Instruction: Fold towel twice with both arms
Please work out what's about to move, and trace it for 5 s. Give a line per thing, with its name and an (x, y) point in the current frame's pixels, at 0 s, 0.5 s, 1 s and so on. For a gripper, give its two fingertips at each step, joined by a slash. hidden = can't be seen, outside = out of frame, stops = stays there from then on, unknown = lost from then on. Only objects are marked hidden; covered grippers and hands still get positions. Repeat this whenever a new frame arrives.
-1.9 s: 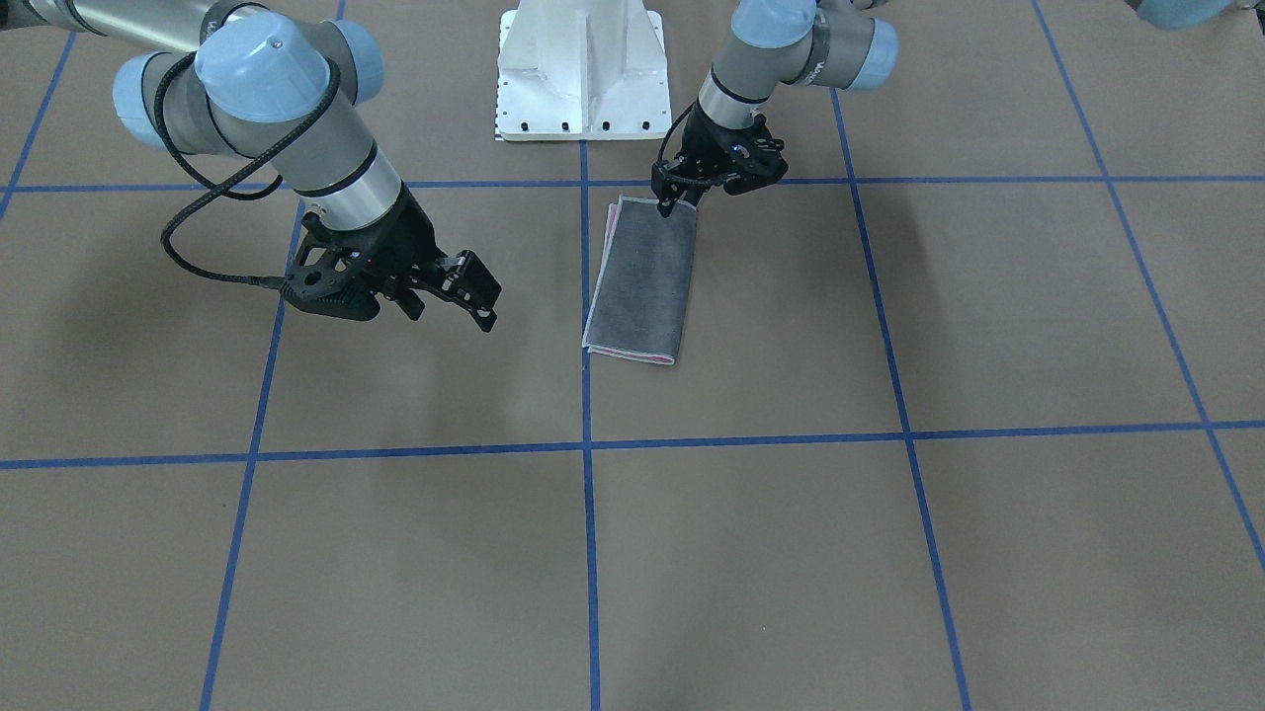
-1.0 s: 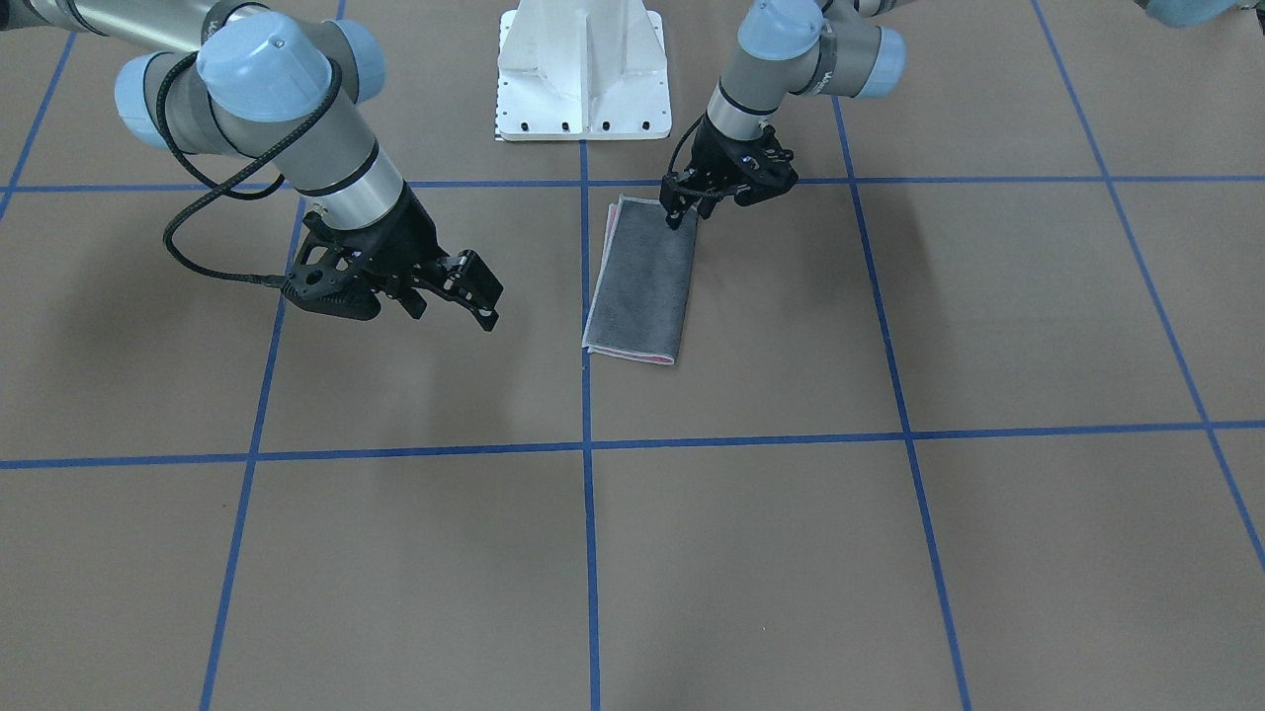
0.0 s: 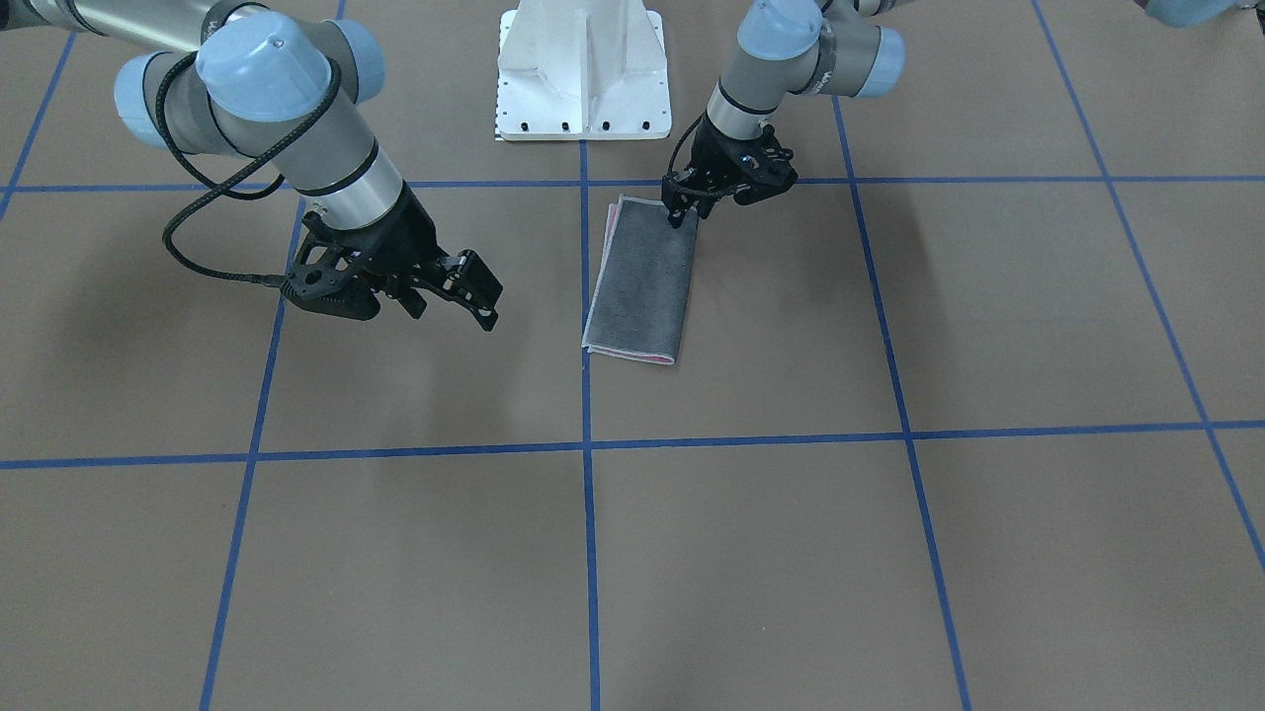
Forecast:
grey towel with pink underside: (642, 280) (642, 280) (642, 280) (640, 282) (636, 290) (635, 309) (635, 315) (637, 319) (642, 325) (647, 331) (651, 336)
robot's left gripper: (696, 217)/(671, 226) (690, 216)/(669, 223) (676, 218)/(676, 218) (659, 213)/(658, 213) (634, 224)/(633, 224) (640, 274)/(640, 274) (650, 308)/(649, 308) (656, 324)/(655, 324) (666, 335)/(665, 335) (675, 343)/(674, 343) (679, 349)/(674, 352)

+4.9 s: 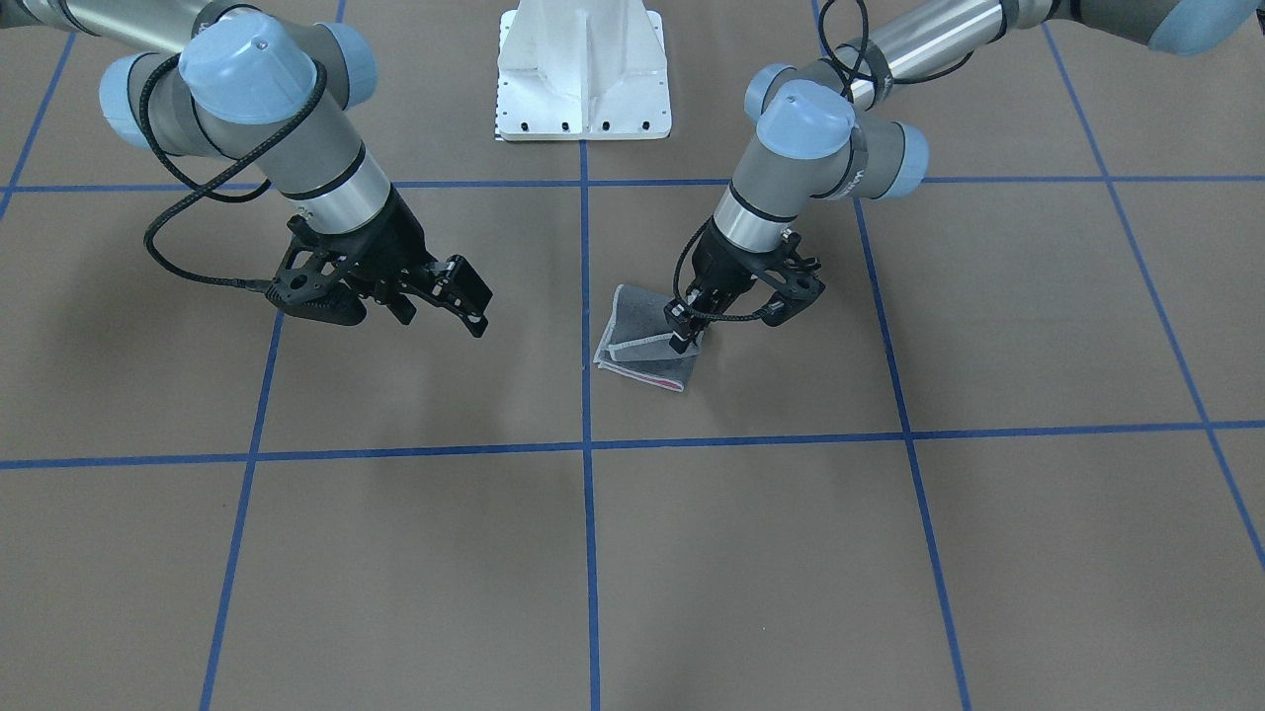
robot's left gripper: (678, 349)/(676, 350) (691, 340)/(658, 359) (692, 340)/(649, 365) (686, 355)/(643, 380) (694, 379)/(652, 406) (703, 394)/(661, 424) (754, 419)/(710, 452) (905, 448)/(848, 475) (1124, 428)/(1040, 439) outside/(1209, 362) outside/(1263, 302)
robot's right gripper: (481, 332)/(415, 321) (481, 332)/(416, 321) (480, 333)/(414, 321) (479, 333)/(413, 321) (479, 334)/(413, 322) (480, 333)/(414, 322) (467, 342)/(399, 332) (344, 401)/(262, 395) (131, 417)/(21, 426) outside outside

